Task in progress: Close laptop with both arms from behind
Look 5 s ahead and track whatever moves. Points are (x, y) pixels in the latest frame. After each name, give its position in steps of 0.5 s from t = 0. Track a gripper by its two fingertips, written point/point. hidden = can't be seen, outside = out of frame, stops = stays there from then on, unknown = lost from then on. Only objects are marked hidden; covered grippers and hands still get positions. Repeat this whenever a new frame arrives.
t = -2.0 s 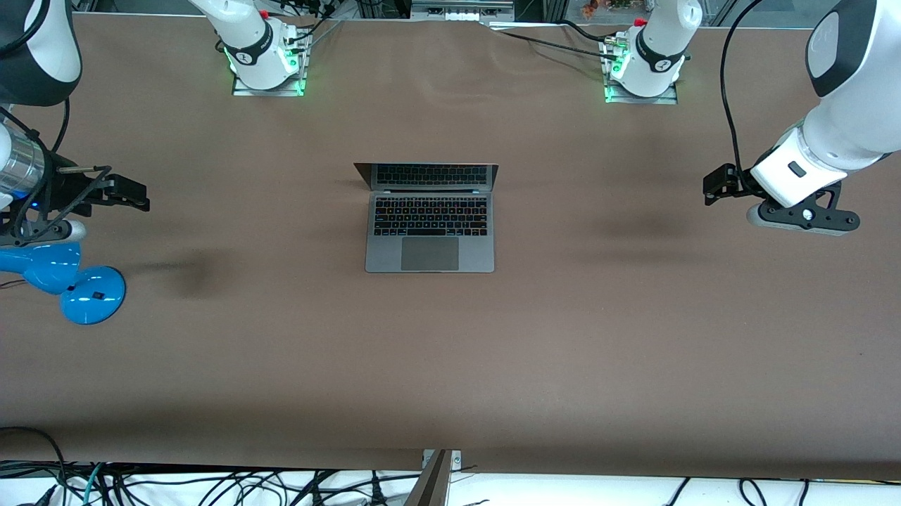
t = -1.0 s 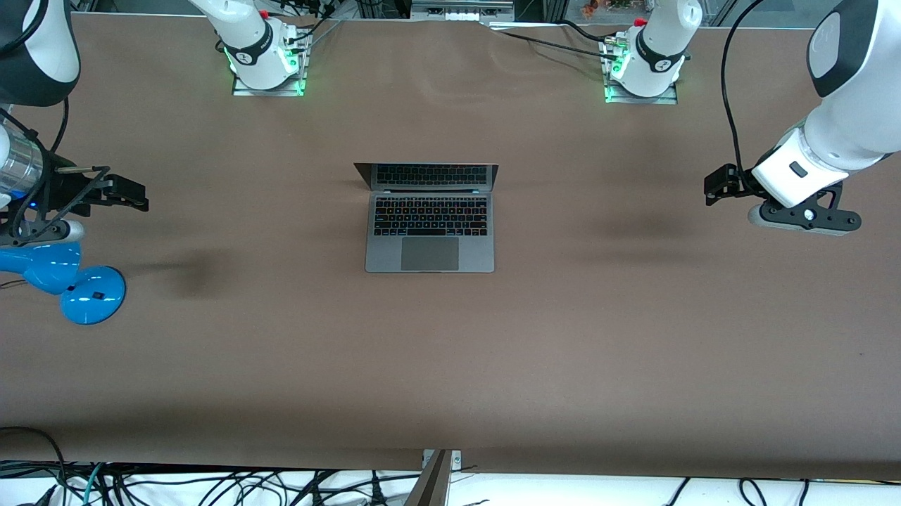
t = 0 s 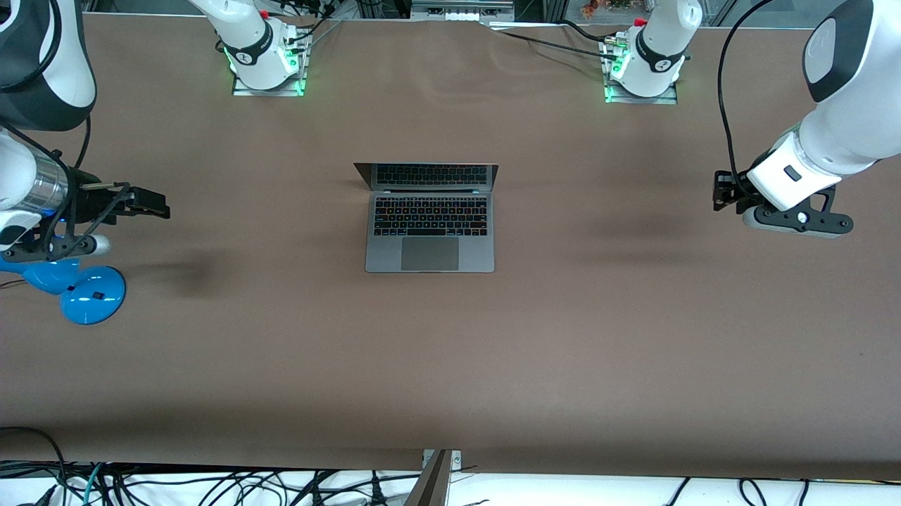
robot's left gripper: (716, 205)/(737, 208) (698, 195)/(750, 202) (670, 171)/(720, 180) (598, 146)/(647, 148) (537, 126)/(582, 125) (517, 122)/(548, 121) (509, 117)/(509, 117) (497, 138)/(497, 138) (491, 157)/(491, 157) (488, 164)/(488, 164) (487, 171)/(487, 171)
robot's right gripper: (118, 220)/(167, 214) (137, 222)/(182, 215) (197, 217)/(232, 206) (265, 209)/(299, 199) (321, 196)/(359, 191) (362, 183)/(401, 181) (381, 169)/(402, 171) (381, 152)/(394, 154) (392, 146)/(398, 147) (391, 152)/(397, 152) (380, 161)/(386, 162)

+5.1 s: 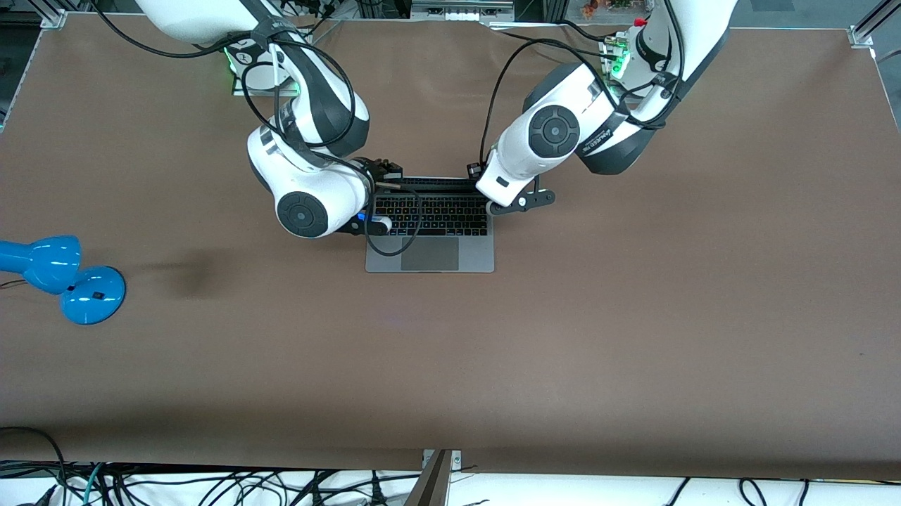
robot's left gripper: (487, 174)/(488, 174) (488, 187)/(488, 187) (488, 188)/(488, 188) (485, 200)/(485, 200) (484, 208)/(484, 208) (482, 215)/(483, 215) (483, 224)/(483, 224) (483, 227)/(483, 226) (482, 230)/(482, 230) (481, 237)/(482, 237) (482, 242)/(482, 242)
robot's right gripper: (380, 163)/(386, 163) (375, 175)/(380, 175) (374, 187)/(380, 187) (375, 201)/(380, 202) (368, 211)/(374, 212) (368, 221)/(373, 222) (368, 230)/(373, 230) (372, 243)/(374, 243) (372, 250)/(373, 250) (372, 251)/(372, 251) (374, 258)/(374, 258)

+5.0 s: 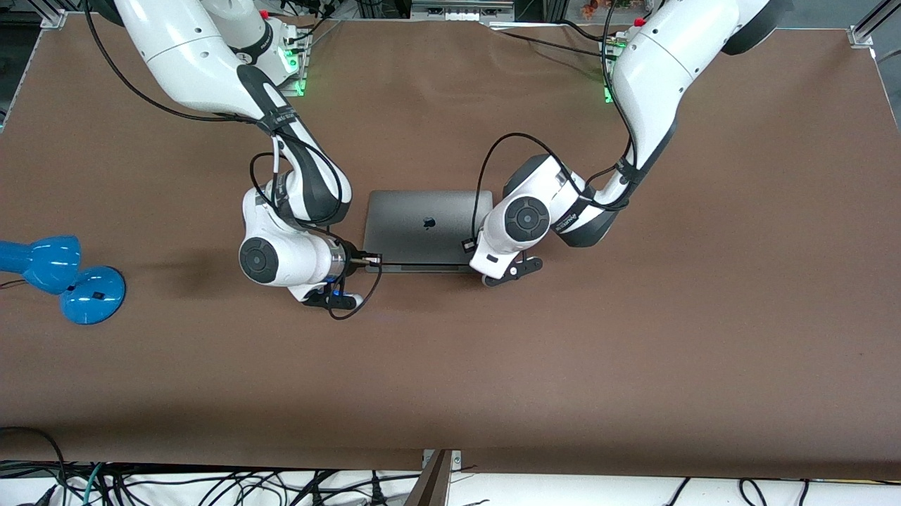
robot's left gripper: (482, 242)/(482, 242) (483, 245)/(483, 245) (481, 248)/(482, 248) (481, 251)/(481, 250) (481, 251)/(481, 251) (477, 257)/(483, 255) (480, 247)/(505, 239) (503, 217)/(545, 211) (564, 189)/(610, 188) (633, 172)/(682, 176) (698, 162)/(750, 168)
robot's right gripper: (374, 258)/(374, 258) (376, 264)/(377, 265) (377, 267)/(377, 267) (377, 268)/(378, 268) (378, 271)/(378, 271) (378, 272)/(378, 272) (363, 277)/(386, 277) (305, 286)/(344, 287) (210, 277)/(254, 282) (144, 265)/(196, 270) (77, 251)/(132, 256)

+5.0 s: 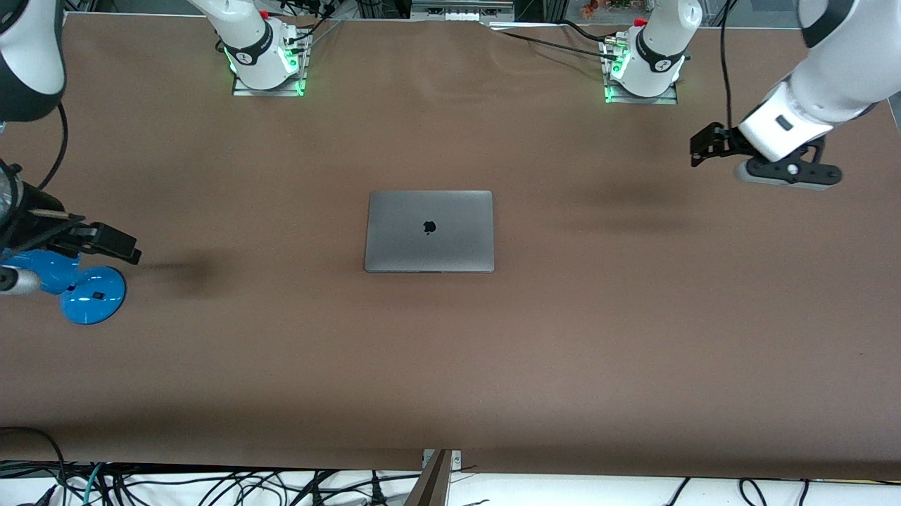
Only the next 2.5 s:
robot's left gripper: (694, 162)/(745, 168) (714, 151)/(769, 158) (716, 165)/(772, 171) stops
robot's right gripper: (81, 253)/(136, 258) (66, 225)/(123, 227) (71, 205)/(128, 207) stops

